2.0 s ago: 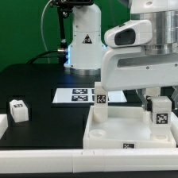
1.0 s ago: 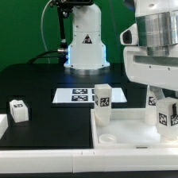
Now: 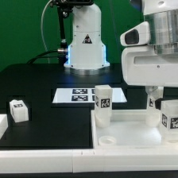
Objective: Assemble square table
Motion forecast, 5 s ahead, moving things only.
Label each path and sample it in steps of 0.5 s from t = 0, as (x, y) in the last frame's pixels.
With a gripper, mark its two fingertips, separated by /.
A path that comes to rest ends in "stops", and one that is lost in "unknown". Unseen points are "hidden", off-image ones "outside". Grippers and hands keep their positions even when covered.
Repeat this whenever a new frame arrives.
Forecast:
gripper: (162, 109)/outside (155, 120)/outside (162, 120)/outside (161, 119)/(176, 122) (159, 117)/(168, 122) (158, 111)/outside (152, 114)/outside (157, 119)/outside (162, 122)/outside (168, 120)/outside (161, 118)/(176, 121)

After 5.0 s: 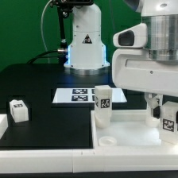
gripper: (161, 118)/(176, 121) (162, 116)/(174, 121) (163, 113)/(171, 123) (160, 113)/outside (156, 118)/outside (165, 120)/outside (164, 119)/outside (167, 117)/(175, 123) (174, 118)/(173, 123) (176, 116)/(172, 125) outside

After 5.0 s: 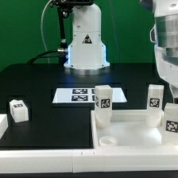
gripper: outside (166, 110)/outside (152, 116)/outside (162, 117)/(176, 120) (165, 115)/(169, 120) (168, 114)/(167, 120) (166, 107)/(167, 118) (156, 92)/(160, 104) (149, 91)/(157, 102) (125, 84)/(147, 90) (102, 83)/(133, 84)

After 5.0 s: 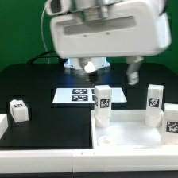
gripper: (102, 83)/(133, 84) (62, 86)/(96, 84) (39, 91)/(75, 86) (24, 94)/(59, 88) (8, 97)/(41, 94) (11, 99)/(43, 94) (12, 96)/(42, 93) (4, 106)/(33, 99) (4, 105)/(34, 103) (5, 105)/(34, 103) (5, 106)/(34, 106)

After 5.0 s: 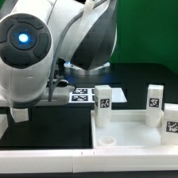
white table leg: (19, 111) (19, 111) (20, 110) (20, 110) (23, 100) (18, 96) (42, 91) (64, 86) (69, 83) (71, 80) (112, 81)
gripper: (5, 106)/(34, 106) (4, 106)/(34, 106) (11, 108)/(38, 108) (12, 108)/(30, 108) (18, 104)/(30, 104) (5, 96)/(18, 96) (36, 87)/(50, 87) (48, 86)/(64, 87) (66, 79)/(82, 79) (62, 74)/(79, 75) (98, 76)/(115, 75)

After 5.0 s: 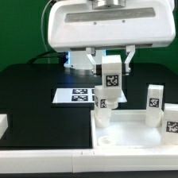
white table leg: (112, 81) (105, 83) (109, 85) (112, 90) (112, 104) (111, 116) (110, 118) (108, 121) stops
gripper: (98, 76)/(115, 75) (95, 78)/(112, 78) (103, 78)/(121, 77) (102, 90)/(119, 90) (101, 107)/(117, 107) (101, 109)/(118, 110) (99, 113)/(115, 114) (95, 114)/(118, 115) (90, 113)/(127, 114) (88, 114)/(126, 113) (91, 112)/(129, 112)

